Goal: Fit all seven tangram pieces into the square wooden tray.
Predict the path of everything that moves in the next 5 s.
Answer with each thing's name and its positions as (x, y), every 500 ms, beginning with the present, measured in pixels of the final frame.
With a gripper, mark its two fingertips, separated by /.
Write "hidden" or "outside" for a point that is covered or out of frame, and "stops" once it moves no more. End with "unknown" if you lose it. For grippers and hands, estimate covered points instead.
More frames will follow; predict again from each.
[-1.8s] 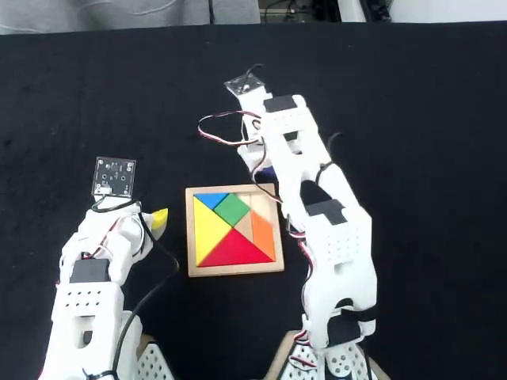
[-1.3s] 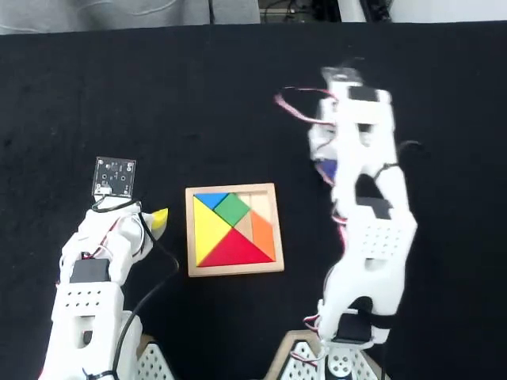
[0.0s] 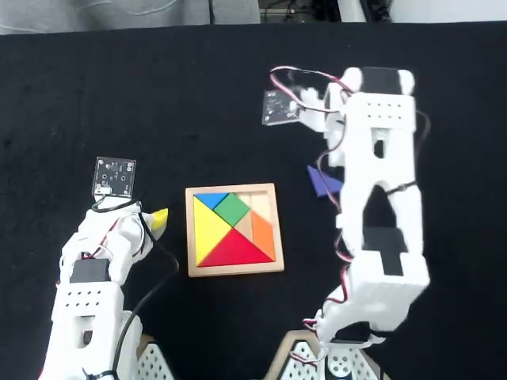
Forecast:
purple triangle piece: (326, 181) (326, 181) (307, 147) (313, 157) (318, 167) (324, 177) (324, 177) (324, 177) (324, 177) (323, 175) (321, 172)
wooden tray with tangram pieces: (234, 230) (234, 230) (232, 209) (236, 218) (240, 227) (243, 236) stops
black table mat: (253, 201) (253, 201) (250, 183) (253, 191) (256, 198) (258, 206) stops
right gripper: (342, 173)/(343, 149) (336, 199)/(345, 178) (314, 164)/(324, 146) (348, 168)/(358, 151) (382, 172)/(393, 156) (417, 176)/(427, 161) (414, 161)/(424, 146) (342, 206)/(357, 192) (332, 188)/(341, 171) (333, 186)/(341, 168) (334, 181)/(341, 164)

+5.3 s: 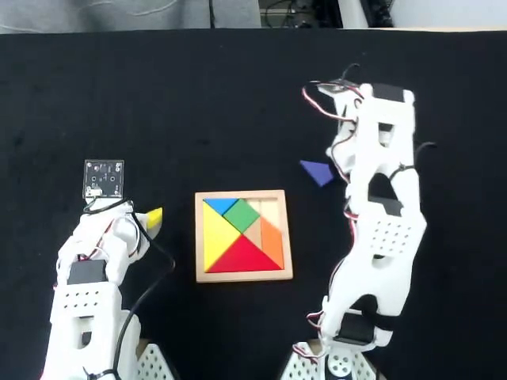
purple triangle piece: (321, 172) (307, 162) hidden hidden hidden (321, 172) stops
right gripper: (332, 180)/(337, 164) (321, 170)/(326, 154) (304, 168)/(311, 156) (287, 166)/(296, 157) (305, 170)/(315, 159) (323, 174)/(335, 161) (326, 178)/(340, 166) (318, 181)/(335, 173) (315, 176)/(333, 169) stops

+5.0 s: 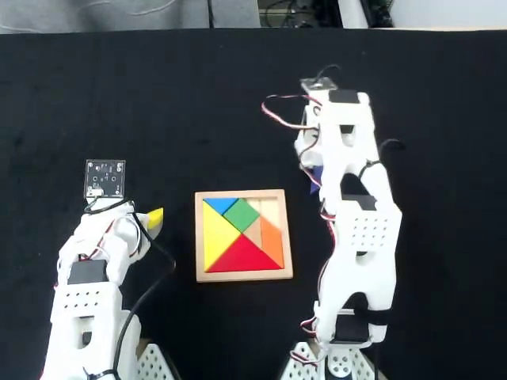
purple triangle piece: (321, 176) (320, 183) (319, 189) (319, 194) (320, 195) (320, 192) (319, 196) (318, 198) (317, 199) (320, 189) (311, 189)
right gripper: (314, 177)/(332, 173) (312, 180)/(331, 182) (311, 184)/(331, 190) (312, 189)/(332, 196) (312, 189)/(334, 200) (308, 190)/(331, 201) (311, 192)/(330, 203) (309, 193)/(328, 203) (309, 194)/(329, 203) (310, 188)/(331, 191) (300, 192)/(321, 187)

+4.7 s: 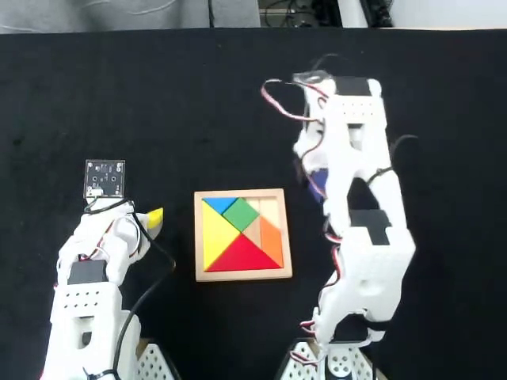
purple triangle piece: (322, 183) (304, 194) (286, 204) (271, 213) (269, 211) stops
left gripper: (163, 208)/(116, 208) (163, 208)/(116, 208) (163, 208)/(116, 208) (163, 208)/(116, 208) (162, 205)/(115, 205) (162, 203)/(114, 203) (145, 199)/(88, 200) (124, 195)/(54, 197) (104, 190)/(21, 194) (120, 172)/(55, 176) (154, 173)/(101, 173)
right gripper: (310, 184)/(332, 182) (293, 197)/(314, 190) (276, 209)/(295, 198) (267, 215)/(284, 202) (285, 199)/(305, 186) (304, 182)/(325, 170) (332, 188)/(350, 179) (363, 198)/(378, 194) (394, 209)/(405, 208) (357, 183)/(366, 182) (294, 172)/(302, 169)

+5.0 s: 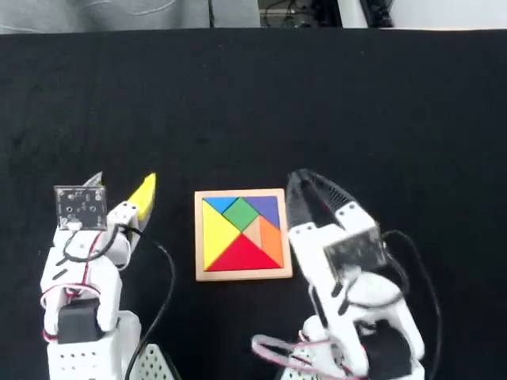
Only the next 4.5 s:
left gripper: (154, 173)/(101, 173) (156, 200)/(109, 199) (162, 247)/(116, 241) (156, 250)/(111, 249) stops
right gripper: (294, 172)/(302, 169) (316, 184)/(322, 184) (307, 234)/(313, 231) (316, 250)/(322, 248) stops

